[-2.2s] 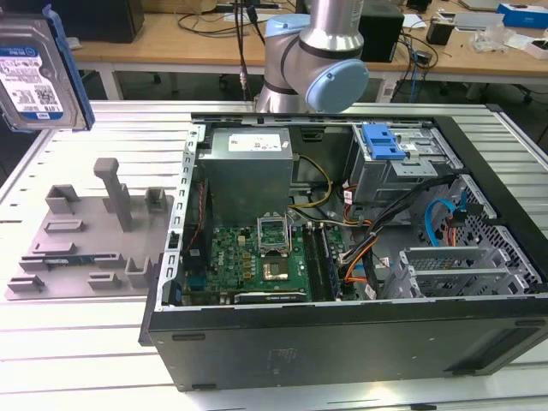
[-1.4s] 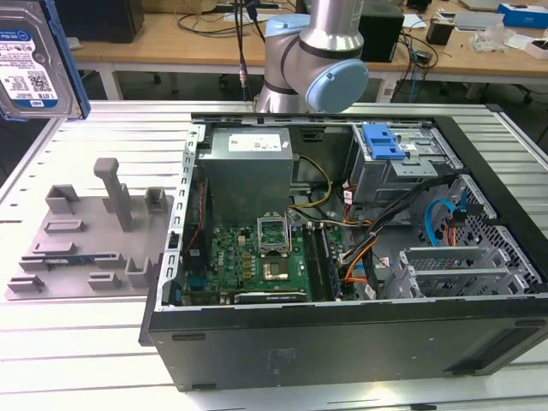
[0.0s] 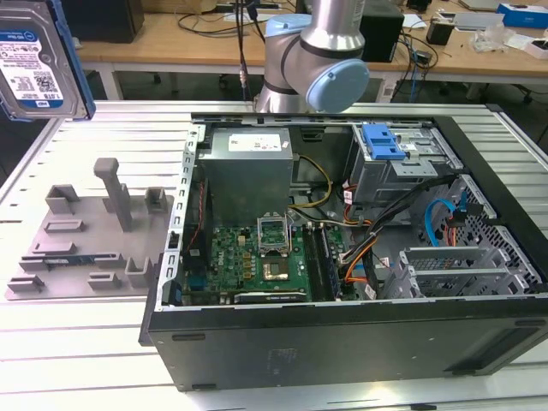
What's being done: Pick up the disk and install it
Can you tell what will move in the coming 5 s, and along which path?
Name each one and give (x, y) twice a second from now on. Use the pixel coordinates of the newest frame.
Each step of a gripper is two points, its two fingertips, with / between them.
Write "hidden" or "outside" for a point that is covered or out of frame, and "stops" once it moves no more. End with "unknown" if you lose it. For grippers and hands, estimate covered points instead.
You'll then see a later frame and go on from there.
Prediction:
hard disk in blue caddy: (34, 58) (45, 59) (50, 60) (55, 63) (66, 69) (76, 75) (96, 83) (117, 90) (139, 97) (167, 104) (195, 111)
gripper: (6, 28)/outside (18, 28)/(8, 37) (24, 30)/(15, 39) (28, 32)/(19, 42) (37, 37)/(29, 47) (55, 43)/(47, 54) (72, 49)/(65, 59) (97, 55)/(91, 66) (121, 60)/(115, 72) (148, 67)/(144, 79) (180, 74)/(178, 87)

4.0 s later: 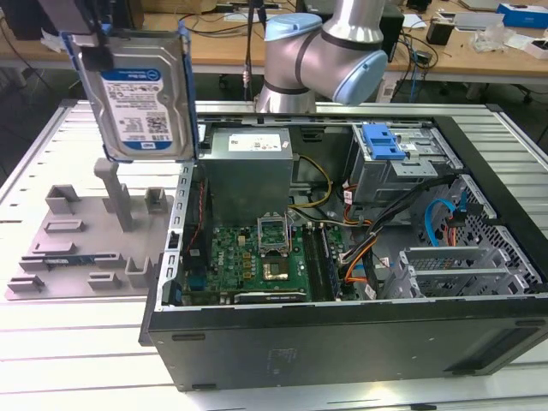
hard disk in blue caddy: (139, 97) (167, 104) (195, 111) (224, 118) (252, 125) (290, 133) (327, 141) (360, 148) stops
gripper: (121, 60)/(115, 72) (148, 67)/(144, 79) (180, 74)/(178, 87) (206, 80)/(206, 94) (234, 86)/(235, 100) (259, 91)/(261, 106) (300, 99)/(305, 115) (330, 105)/(336, 121) (340, 106)/(347, 123) stops

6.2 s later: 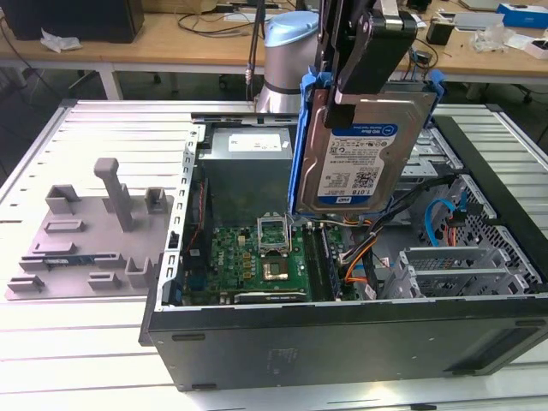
hard disk in blue caddy: (360, 147) (364, 149) (371, 152) (381, 157) (392, 160) (405, 164) (417, 168) (429, 170) (445, 172) (463, 173) (482, 174)
gripper: (338, 105)/(345, 122) (339, 106)/(346, 123) (346, 109)/(354, 126) (356, 112)/(364, 130) (366, 116)/(374, 134) (379, 119)/(389, 138) (392, 123)/(402, 141) (404, 124)/(415, 144) (420, 126)/(432, 145) (438, 128)/(451, 147) (460, 128)/(474, 148)

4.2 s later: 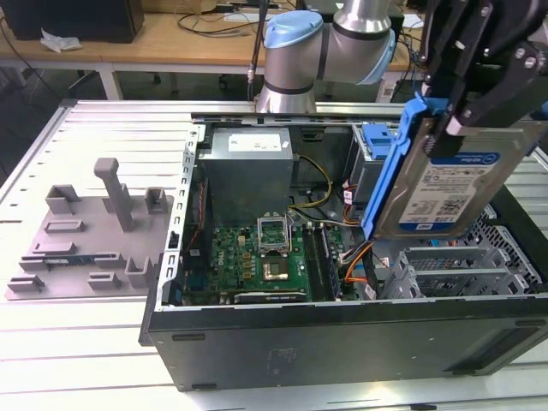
hard disk in blue caddy: (452, 173) (471, 174) (489, 175) (500, 175) (510, 176) (510, 176) (510, 177) (509, 178) (507, 180) stops
gripper: (429, 127)/(441, 146) (445, 128)/(459, 147) (471, 128)/(487, 148) (486, 129)/(502, 148) (493, 129)/(509, 148) (493, 129)/(509, 148) (492, 131)/(508, 150) (491, 132)/(507, 151) (490, 134)/(506, 153) stops

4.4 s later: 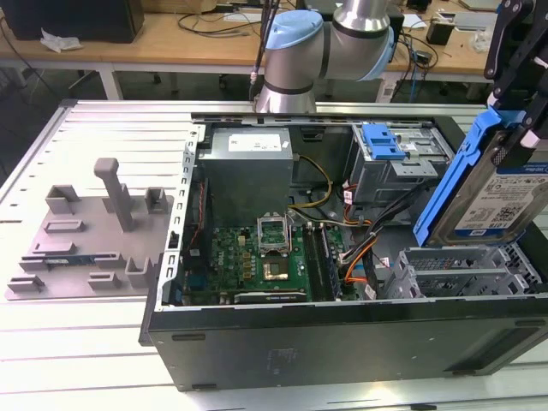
hard disk in blue caddy: (506, 182) (505, 183) (504, 185) (503, 187) (503, 188) (501, 192) (500, 195) (498, 198) (497, 201) (495, 205) (493, 208)
gripper: (489, 135)/(505, 155) (489, 137)/(505, 156) (488, 139)/(505, 158) (487, 141)/(504, 161) (487, 144)/(503, 163) (486, 148)/(502, 167) (485, 151)/(501, 171) (484, 154)/(500, 174) (482, 157)/(498, 177) (481, 160)/(496, 180) (480, 163)/(495, 183)

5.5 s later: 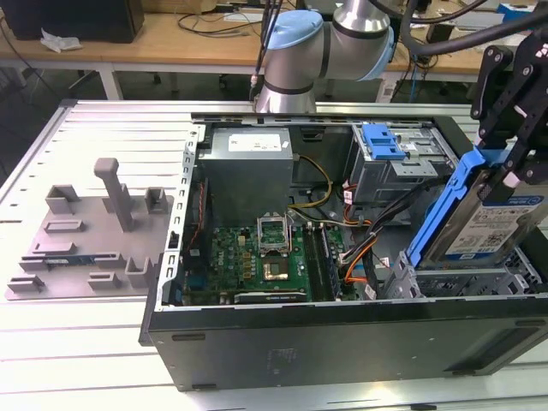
hard disk in blue caddy: (491, 212) (488, 216) (485, 220) (483, 224) (480, 230) (477, 235) (458, 260) (444, 279) stops
gripper: (477, 167)/(492, 187) (475, 172)/(489, 192) (472, 177)/(486, 197) (468, 183)/(482, 203) (466, 190)/(479, 210) (464, 196)/(477, 216) (463, 195)/(479, 221) (463, 195)/(480, 221) (463, 195)/(480, 221) (460, 191)/(476, 216) (453, 181)/(470, 203)

